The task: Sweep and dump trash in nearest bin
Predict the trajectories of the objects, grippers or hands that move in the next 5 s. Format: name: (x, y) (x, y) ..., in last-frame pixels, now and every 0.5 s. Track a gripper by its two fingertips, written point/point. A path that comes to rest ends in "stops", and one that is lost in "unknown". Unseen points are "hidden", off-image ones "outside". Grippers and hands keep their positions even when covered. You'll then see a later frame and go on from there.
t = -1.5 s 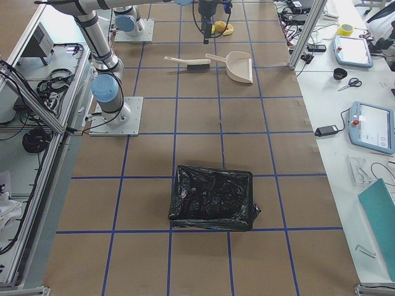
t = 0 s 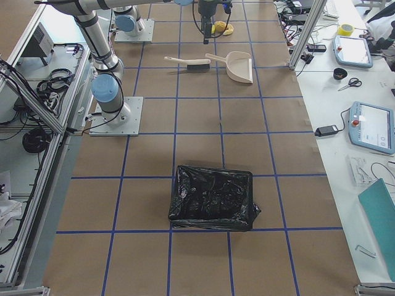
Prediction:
robot's left gripper: outside outside outside (225, 3)/(226, 10) (231, 24)/(232, 31) (229, 39)/(229, 47) (224, 50)/(222, 58) (217, 53)/(214, 61) (215, 55)/(212, 63) (214, 58)/(212, 64) (214, 60)/(212, 63)
robot's right gripper: (203, 32)/(205, 44) (203, 33)/(205, 45) (196, 34)/(199, 46) (186, 34)/(189, 45) (179, 40)/(181, 50) (173, 44)/(174, 54) (167, 53)/(168, 62) (167, 56)/(167, 64) stops

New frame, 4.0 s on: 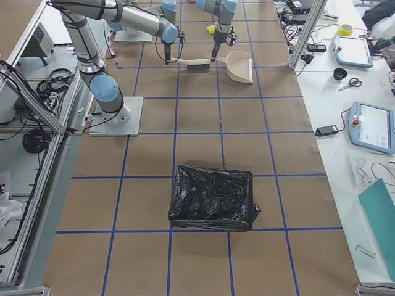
beige hand brush with dark bristles: (193, 64) (193, 64) (193, 63) (193, 62) (194, 61) (195, 59) (196, 56) (197, 52) (199, 45) (202, 39) (204, 35)
beige dustpan: (237, 65) (238, 67) (238, 68) (239, 69) (248, 51) (251, 33) (243, 17) (235, 4) (230, 6) (225, 8) (224, 10)
robot's left gripper: (215, 55)/(212, 63) (214, 58)/(212, 64) (214, 60)/(212, 63) (221, 52)/(219, 55) (237, 25)/(235, 28) (241, 8)/(238, 10) outside outside outside outside outside
robot's right gripper: (166, 58)/(167, 65) (166, 58)/(166, 64) (166, 58)/(167, 64) (167, 59)/(167, 62) (168, 58)/(167, 61) (170, 56)/(168, 59) (171, 51)/(169, 53) (175, 43)/(172, 45) (179, 35)/(176, 37) (182, 27)/(180, 30) (186, 24)/(184, 26)

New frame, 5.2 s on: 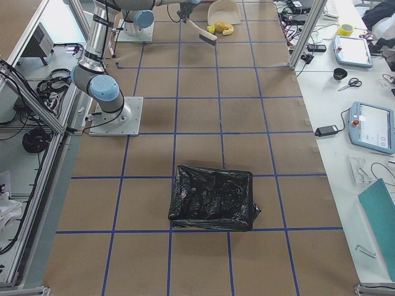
beige hand brush with dark bristles: (204, 35) (205, 33) (206, 32) (208, 31) (209, 29) (213, 26) (215, 22) (216, 19) (218, 18) (225, 21) (228, 22)
yellow sponge piece: (211, 29) (211, 29) (211, 29) (211, 28) (212, 26) (213, 21) (214, 19) stops
round yellow-brown bun: (220, 27) (220, 27) (220, 27) (220, 26) (220, 26) (222, 23) (224, 19) (224, 16) stops
croissant: (228, 30) (229, 30) (229, 30) (229, 30) (230, 30) (233, 29) (236, 28) stops
robot's right gripper: (188, 23)/(185, 25) (189, 21)/(186, 23) (190, 20)/(188, 22) (191, 20)/(188, 22) (193, 19)/(190, 21) (194, 18)/(192, 20) (193, 19)/(193, 22) (193, 22)/(194, 24) (194, 19)/(195, 21) (205, 22)/(205, 25) (212, 28)/(212, 30)

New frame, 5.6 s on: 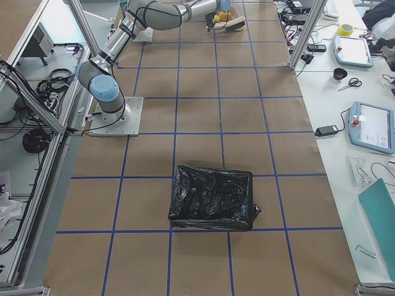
beige hand brush with dark bristles: (231, 24) (222, 20) (218, 17) (223, 20) (227, 22) (228, 23) (227, 24) (226, 25) (220, 18) (218, 14) (218, 14)
robot's right gripper: (205, 30)/(206, 32) (194, 27)/(196, 29) (193, 25)/(195, 28) (194, 24)/(196, 26) (201, 24)/(201, 27) (210, 29)/(210, 32) (209, 31)/(209, 33) (203, 26)/(203, 29) (195, 22)/(196, 25) (192, 18)/(193, 21) (198, 18)/(199, 21)

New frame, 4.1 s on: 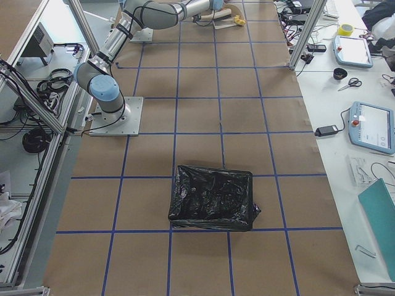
beige hand brush with dark bristles: (218, 15) (219, 14) (217, 17) (210, 32) (203, 47) (196, 53) (189, 59) stops
beige dustpan: (228, 15) (228, 15) (227, 13) (225, 7) (224, 1) hidden hidden hidden hidden hidden hidden
robot's left gripper: (222, 1)/(218, 1) (222, 1)/(218, 1) outside outside outside outside outside outside outside outside outside
robot's right gripper: (194, 21)/(194, 24) (193, 18)/(194, 21) (199, 18)/(200, 21) (194, 28)/(194, 30) (178, 44)/(178, 47) (163, 54)/(163, 57) stops

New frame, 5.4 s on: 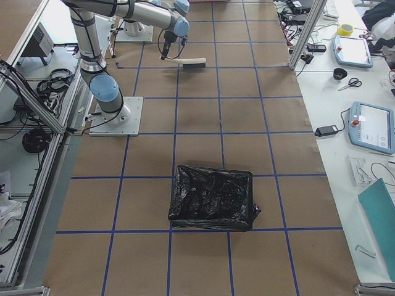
beige dustpan: hidden hidden (253, 10) (251, 19) (248, 36) (244, 54) (242, 63) (240, 64) stops
robot's left gripper: outside outside outside (232, 11)/(232, 13) (227, 31)/(227, 34) (223, 46)/(223, 49) (220, 53)/(219, 56) (218, 55)/(217, 58) (216, 55)/(216, 59) (215, 55)/(215, 60) (218, 46)/(219, 53)
robot's right gripper: (163, 54)/(162, 60) (170, 43)/(168, 52) (188, 21)/(186, 30) (202, 21)/(204, 32) (201, 33)/(206, 43) (205, 34)/(210, 45) stops

